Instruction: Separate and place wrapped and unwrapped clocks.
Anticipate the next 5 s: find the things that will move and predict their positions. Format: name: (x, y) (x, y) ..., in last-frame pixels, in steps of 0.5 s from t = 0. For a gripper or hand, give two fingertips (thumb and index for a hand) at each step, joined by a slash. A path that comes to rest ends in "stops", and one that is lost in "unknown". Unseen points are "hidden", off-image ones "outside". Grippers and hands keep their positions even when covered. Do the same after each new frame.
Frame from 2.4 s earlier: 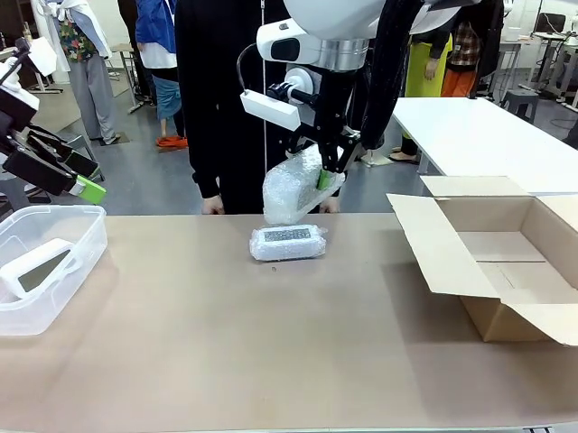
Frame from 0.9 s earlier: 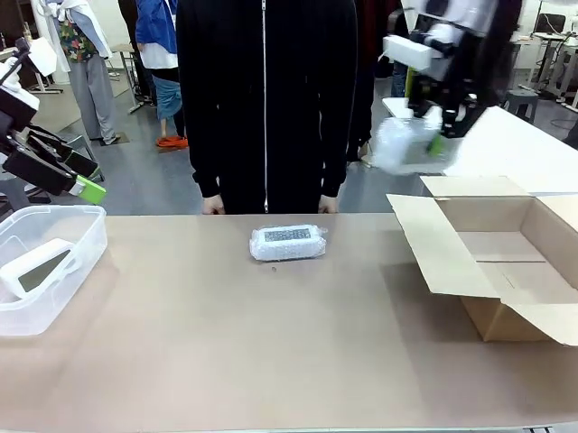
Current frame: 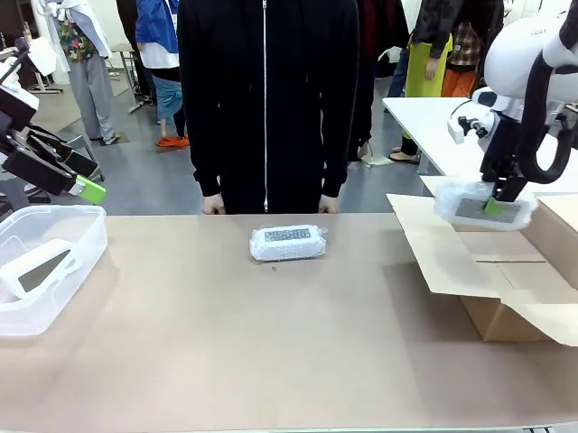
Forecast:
bubble-wrapped white clock: (485, 205) (511, 221) (522, 240) (524, 260) (517, 262) stops
robot's right gripper: (480, 199)/(487, 213) (511, 214)/(514, 227) (523, 236)/(520, 247) (524, 233)/(519, 247) (526, 220)/(519, 239) (547, 174)/(541, 198) (568, 131)/(567, 161) (548, 133)/(552, 162) stops

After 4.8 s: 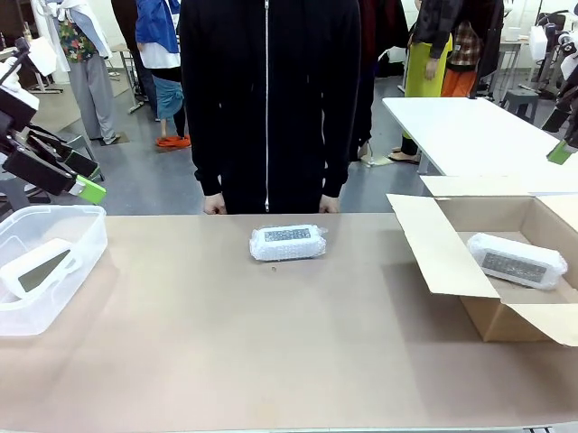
hand on the right: (321, 212)/(328, 216) (321, 212)/(328, 216) (321, 212)/(328, 216) (322, 205)/(330, 210) (329, 172)/(339, 179) (308, 159)/(317, 177) (299, 162)/(307, 183) (296, 162)/(303, 183) (293, 161)/(299, 182) (288, 161)/(296, 183) (287, 161)/(295, 183)
robot's right gripper: (549, 132)/(553, 161) (513, 135)/(519, 163) (394, 143)/(388, 167) (409, 158)/(394, 180) (413, 158)/(398, 180) (412, 159)/(397, 181) (411, 159)/(396, 181) (411, 159)/(396, 181) (411, 159)/(396, 181) (386, 142)/(382, 167) (323, 140)/(327, 163)

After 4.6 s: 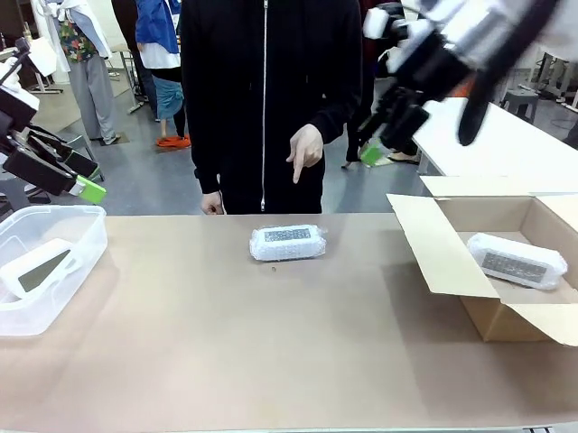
bubble-wrapped white clock: (287, 243) (287, 243) (287, 243) (287, 243) (287, 243) (287, 243) (287, 243) (287, 243) (288, 243) (289, 236) (290, 216)
hand on the right: (287, 161)/(295, 183) (287, 161)/(295, 183) (287, 161)/(296, 183) (287, 161)/(296, 183) (293, 164)/(301, 184) (304, 176)/(312, 193) (315, 200)/(322, 208) (318, 207)/(325, 212) stops
robot's right gripper: (370, 138)/(370, 162) (316, 148)/(321, 171) (295, 182)/(301, 208) (296, 181)/(302, 206) (291, 207)/(295, 228) (290, 215)/(293, 236) (295, 222)/(298, 243) (294, 223)/(297, 244) (289, 231)/(292, 252) (291, 238)/(293, 254) (291, 235)/(293, 252)

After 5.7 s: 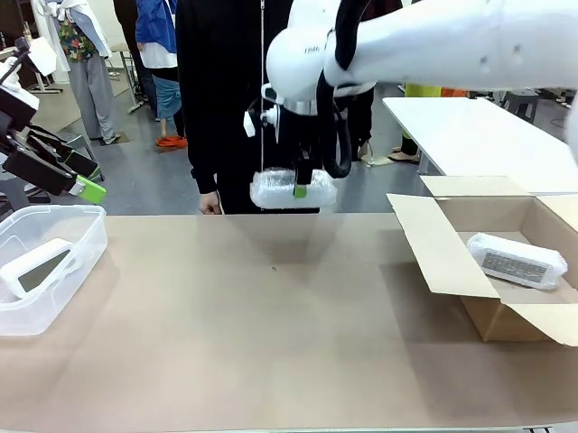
bubble-wrapped white clock: (293, 189) (293, 178) (293, 168) (293, 166) (293, 166) (326, 147) (373, 137) (439, 181) (473, 205) (499, 224) (493, 230)
robot's right gripper: (297, 185)/(299, 202) (297, 156)/(300, 177) (296, 157)/(299, 178) (295, 156)/(299, 177) (295, 156)/(299, 177) (298, 152)/(300, 173) (391, 122)/(379, 139) (458, 179)/(430, 187) (505, 197)/(469, 198) (518, 221)/(481, 220) (519, 225)/(477, 225)

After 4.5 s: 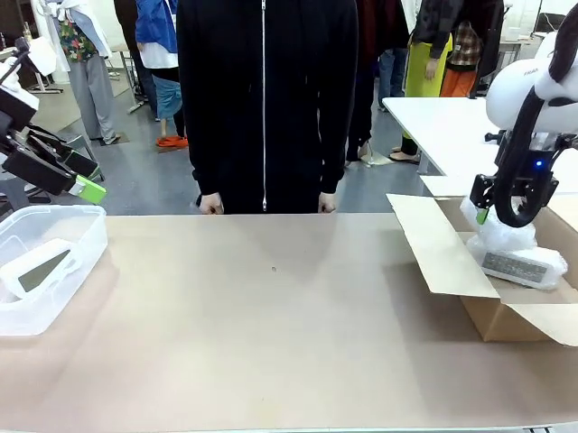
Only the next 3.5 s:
bubble-wrapped white clock: (499, 224) (493, 230) (479, 239) stops
robot's right gripper: (518, 221)/(481, 220) (519, 225)/(477, 225) (520, 221)/(477, 221) (520, 211)/(476, 211) (560, 164)/(509, 165) outside/(528, 142) stops

